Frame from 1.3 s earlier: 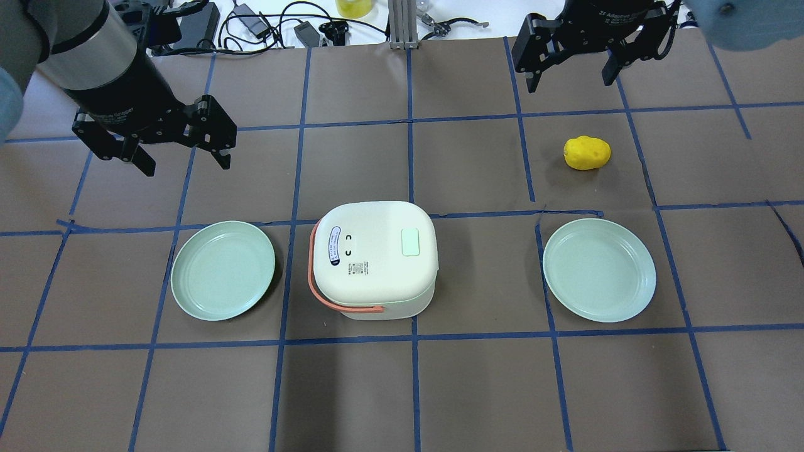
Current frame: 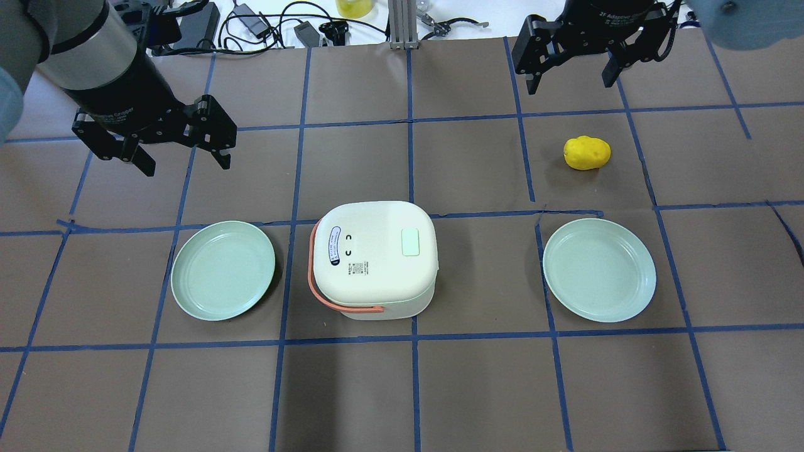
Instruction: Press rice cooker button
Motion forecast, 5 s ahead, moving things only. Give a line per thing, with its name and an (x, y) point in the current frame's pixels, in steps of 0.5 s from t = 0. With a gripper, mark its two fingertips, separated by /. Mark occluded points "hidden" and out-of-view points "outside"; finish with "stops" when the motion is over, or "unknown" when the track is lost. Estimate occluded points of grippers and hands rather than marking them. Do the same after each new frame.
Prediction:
white rice cooker lid: (374, 251) (374, 251) (374, 251) (374, 251) (374, 251) (374, 251) (374, 251) (377, 250) (371, 241) (319, 226) (308, 222)
robot's right gripper: (534, 87)/(604, 81) (532, 91)/(602, 85) (500, 119)/(543, 118) (454, 171)/(454, 171) (424, 215)/(424, 215) (412, 231)/(413, 231) (414, 238)/(414, 238) (416, 241)/(416, 241) (415, 199)/(443, 199) (456, 134)/(523, 134) (503, 97)/(574, 98)

